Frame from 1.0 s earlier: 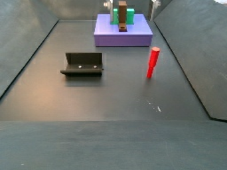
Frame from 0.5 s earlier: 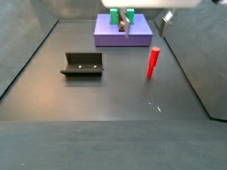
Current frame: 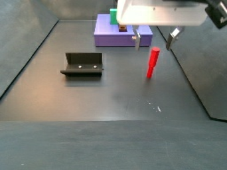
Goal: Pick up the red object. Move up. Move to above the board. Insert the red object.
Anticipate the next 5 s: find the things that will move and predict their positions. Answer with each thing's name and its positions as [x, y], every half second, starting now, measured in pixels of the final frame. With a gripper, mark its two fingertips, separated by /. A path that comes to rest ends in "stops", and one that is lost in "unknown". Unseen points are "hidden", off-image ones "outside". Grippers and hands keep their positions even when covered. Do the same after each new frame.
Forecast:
red peg: [153, 62] [153, 62] [153, 62] [153, 62] [153, 62] [155, 63] [156, 64] [157, 60] [159, 49] [170, 17] hidden
gripper: [137, 48]/[166, 48] [140, 58]/[167, 59] [141, 63]/[168, 63] [141, 61]/[168, 61] [141, 60]/[168, 60] [148, 61]/[161, 61] [148, 61]/[161, 62] [149, 62]/[162, 62] [151, 51]/[165, 51] [164, 0]/[181, 2] outside

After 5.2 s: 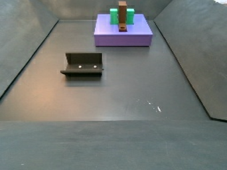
red peg: hidden hidden hidden hidden [121, 3] [122, 6] [123, 11] [124, 15] [125, 17] [123, 22] [123, 22]
gripper: outside outside outside outside outside [115, 9]/[125, 10] [117, 10]/[127, 11] [118, 10]/[128, 11] [120, 12]/[130, 13] [118, 19]/[127, 19] [118, 18]/[127, 19]

